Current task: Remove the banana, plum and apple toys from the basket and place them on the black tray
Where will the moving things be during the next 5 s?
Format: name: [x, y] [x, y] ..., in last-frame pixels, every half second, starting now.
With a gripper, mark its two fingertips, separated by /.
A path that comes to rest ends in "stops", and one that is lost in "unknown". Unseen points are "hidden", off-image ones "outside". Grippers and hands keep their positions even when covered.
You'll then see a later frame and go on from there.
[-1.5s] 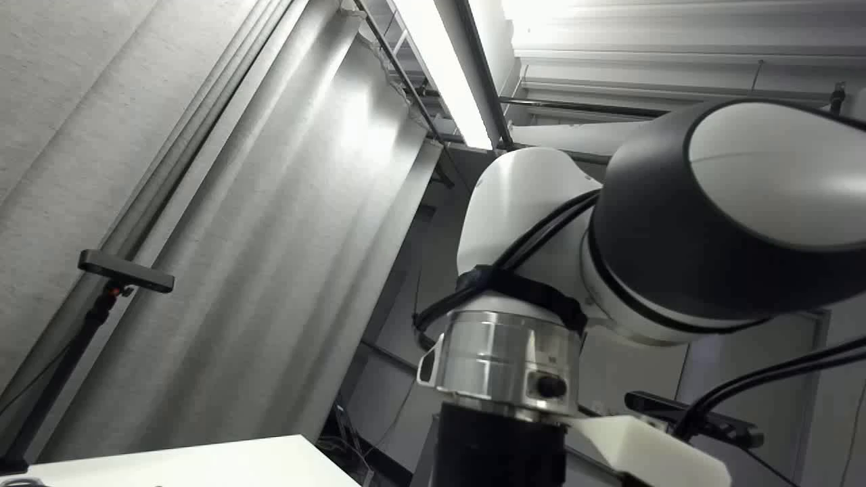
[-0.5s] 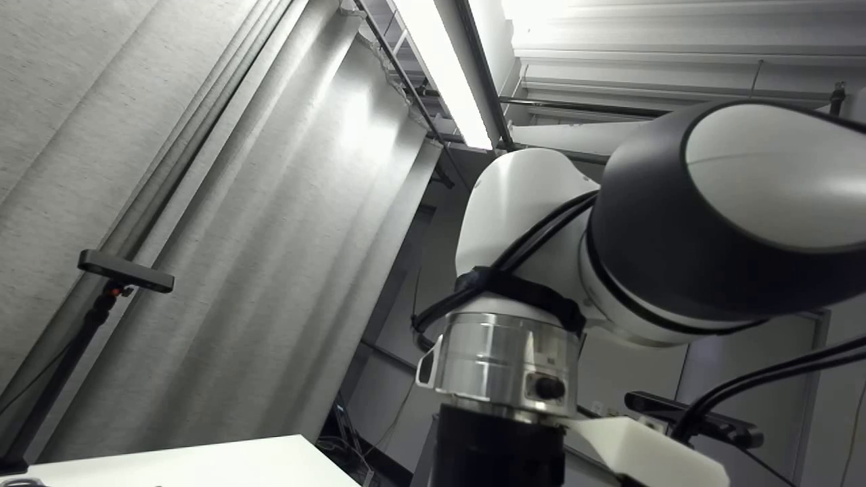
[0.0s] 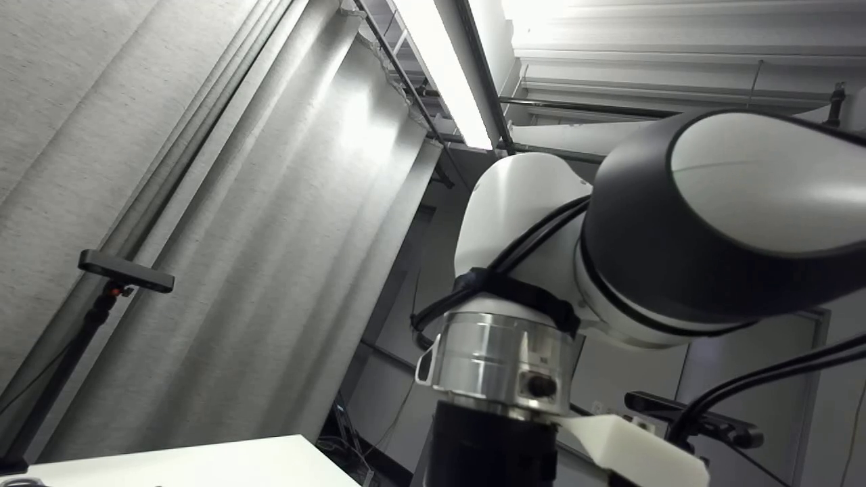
gripper: outside outside outside outside outside outside outside outside/[250, 486] outside outside outside

